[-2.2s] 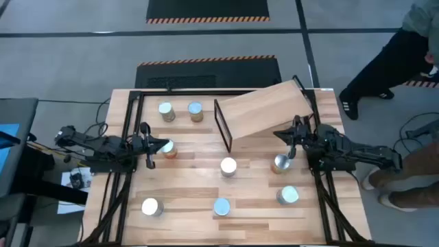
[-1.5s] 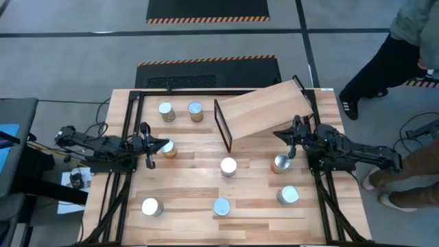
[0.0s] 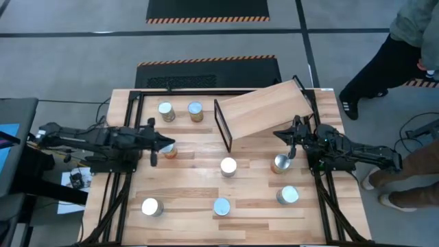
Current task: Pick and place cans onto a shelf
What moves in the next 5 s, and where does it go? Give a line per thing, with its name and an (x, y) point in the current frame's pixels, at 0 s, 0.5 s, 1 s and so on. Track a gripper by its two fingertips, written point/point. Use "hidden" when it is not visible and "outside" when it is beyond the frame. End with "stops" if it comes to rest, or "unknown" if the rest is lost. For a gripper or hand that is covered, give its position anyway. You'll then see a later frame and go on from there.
can with blue and yellow label: (167, 112) (167, 112) (167, 112) (167, 112) (167, 112) (167, 110) (182, 88) (210, 92) (226, 98) (235, 102) (236, 102)
robot's left gripper: (176, 142)/(176, 142) (176, 135)/(176, 135) (168, 110)/(168, 111) (165, 108)/(167, 113) (167, 108)/(168, 113) (167, 109)/(167, 109) (174, 86)/(174, 86) (203, 89)/(203, 89) (229, 101)/(229, 101) stops

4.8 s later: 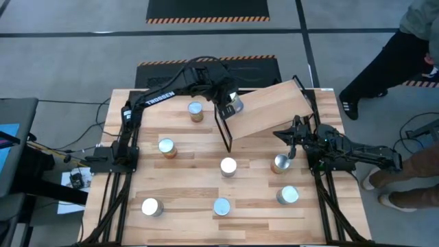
robot's left gripper: (230, 101)/(230, 101) (231, 100)/(231, 101) (231, 98)/(231, 100) (230, 104)/(230, 104) (236, 107)/(236, 107) (230, 106)/(230, 106) (205, 132)/(205, 132) (186, 141)/(186, 141) (186, 139)/(186, 139) (186, 139)/(186, 139) (186, 136)/(186, 136)
robot's right gripper: (273, 134)/(273, 132) (273, 134)/(273, 132) (273, 134)/(273, 132) (273, 134)/(273, 132) (273, 134)/(273, 132) (273, 134)/(273, 132) (273, 134)/(273, 132) (273, 134)/(273, 132) (275, 138)/(275, 137) (270, 148)/(270, 148) (274, 165)/(274, 164)

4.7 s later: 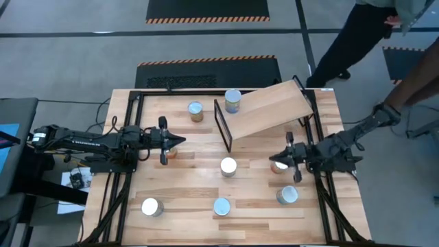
can with orange and yellow label: (280, 164) (280, 164) (280, 162) (281, 161) (267, 132) (256, 105) (254, 97) stops
robot's right gripper: (269, 160)/(269, 159) (278, 169)/(278, 165) (283, 169)/(284, 162) (282, 166)/(282, 165) (264, 158)/(264, 158) (261, 109)/(261, 109) (256, 101)/(256, 101) (254, 101)/(254, 98) (254, 98)/(253, 94) (257, 112)/(257, 112) (249, 152)/(248, 150)

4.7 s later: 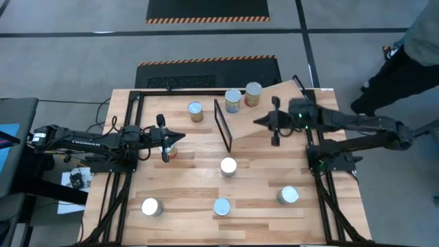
can with teal and yellow label: (287, 196) (287, 196) (287, 196) (287, 196) (287, 196) (286, 193) (285, 191) (280, 163) (276, 135) (275, 107) (276, 95)
robot's right gripper: (253, 123)/(253, 123) (242, 163)/(242, 160) (253, 180)/(253, 177) (274, 195)/(274, 194) (290, 202)/(291, 197) (293, 203)/(294, 196) (287, 197)/(287, 196) (274, 171)/(275, 171) (281, 147)/(281, 147) (282, 111)/(282, 110) (280, 98)/(280, 98)

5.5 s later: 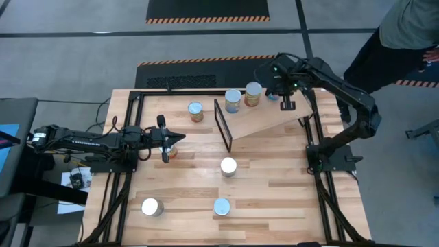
robot's right gripper: (278, 92)/(278, 92) (275, 91)/(275, 91) (272, 92)/(272, 92) (272, 92)/(272, 91) (272, 93)/(273, 89) (273, 98)/(273, 97) (262, 120)/(262, 120) (245, 160)/(245, 159) (232, 199)/(232, 199) (229, 207)/(227, 204) (231, 210)/(228, 205)

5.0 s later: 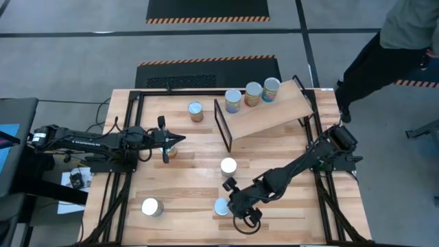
can with red and yellow label: (222, 207) (222, 207) (224, 201) (234, 183) (254, 148) (275, 114) (291, 85) stops
robot's right gripper: (231, 210)/(228, 205) (231, 211)/(228, 208) (228, 207)/(228, 207) (237, 190)/(237, 190) (272, 136)/(272, 136) (291, 97)/(291, 97) (290, 83)/(290, 82) (287, 81)/(287, 80) (285, 80)/(286, 80) (283, 81)/(285, 79) (285, 74)/(286, 74)

